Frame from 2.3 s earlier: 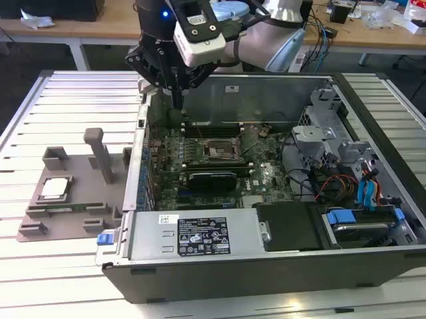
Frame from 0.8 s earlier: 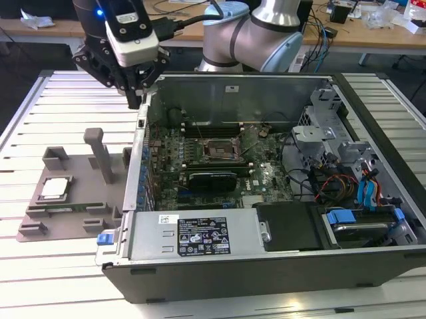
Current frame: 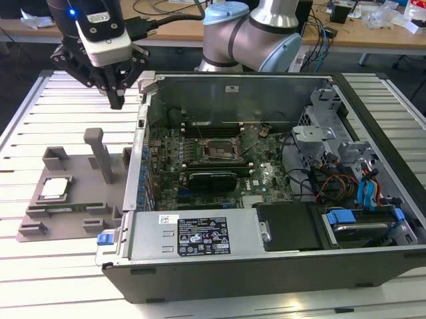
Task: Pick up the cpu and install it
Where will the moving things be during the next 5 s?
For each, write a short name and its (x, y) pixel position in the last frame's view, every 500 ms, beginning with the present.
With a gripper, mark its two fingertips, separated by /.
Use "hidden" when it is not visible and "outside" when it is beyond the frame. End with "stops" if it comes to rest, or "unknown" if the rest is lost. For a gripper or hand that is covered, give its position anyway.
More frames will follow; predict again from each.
gripper: (125, 125)/(124, 125) (113, 125)/(112, 125) (101, 125)/(101, 125) (92, 126)/(92, 126) (83, 126)/(82, 126) (69, 127)/(69, 127) (56, 127)/(56, 127) (48, 127)/(48, 127) (38, 128)/(38, 128) (29, 128)/(29, 128) (21, 128)/(21, 128)

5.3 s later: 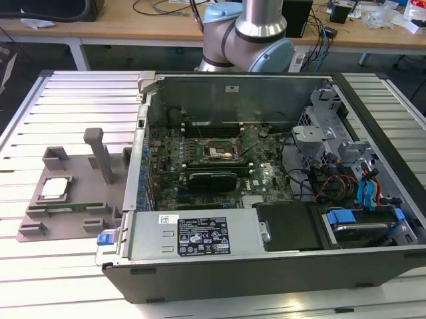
gripper: (16, 128)/(16, 128) (8, 129)/(8, 129) (7, 129)/(7, 129) (7, 129)/(7, 129) (7, 129)/(6, 129) (20, 128)/outside (22, 128)/outside (23, 129)/outside (23, 131)/outside (22, 136)/outside (23, 137)/outside

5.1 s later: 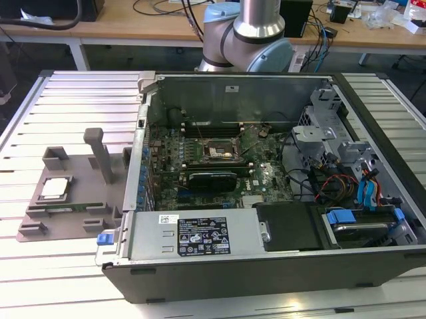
gripper: (23, 137)/outside (24, 139)/outside (26, 141)/outside (28, 144)/outside (29, 145)/outside (31, 148)/outside (33, 150)/outside (34, 152)/(1, 153) (35, 154)/(2, 154) (36, 155)/(3, 156) (37, 156)/(5, 157)

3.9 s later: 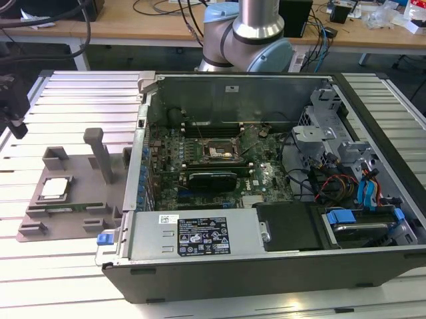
gripper: (35, 153)/(2, 154) (36, 155)/(3, 156) (37, 156)/(4, 157) (39, 159)/(7, 160) (40, 160)/(8, 161) (41, 161)/(9, 162) (42, 162)/(10, 163) (43, 163)/(11, 164) (44, 165)/(12, 165) stops

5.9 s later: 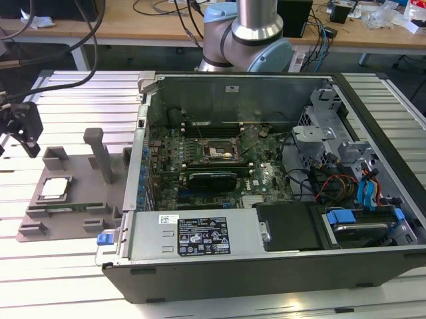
gripper: (47, 169)/(16, 170) (47, 170)/(17, 170) (48, 170)/(18, 171) (49, 171)/(18, 172) (49, 172)/(19, 173) (59, 176)/(30, 178) (61, 177)/(32, 179) (66, 180)/(37, 183) (70, 186)/(42, 189) (74, 189)/(46, 193) (79, 192)/(52, 196)

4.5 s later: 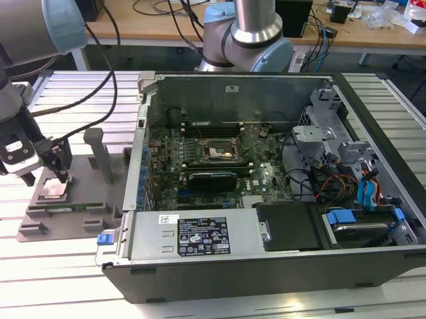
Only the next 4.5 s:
gripper: (74, 189)/(46, 193) (79, 192)/(52, 196) (80, 193)/(53, 197) (80, 194)/(53, 198) (78, 195)/(55, 198) stops

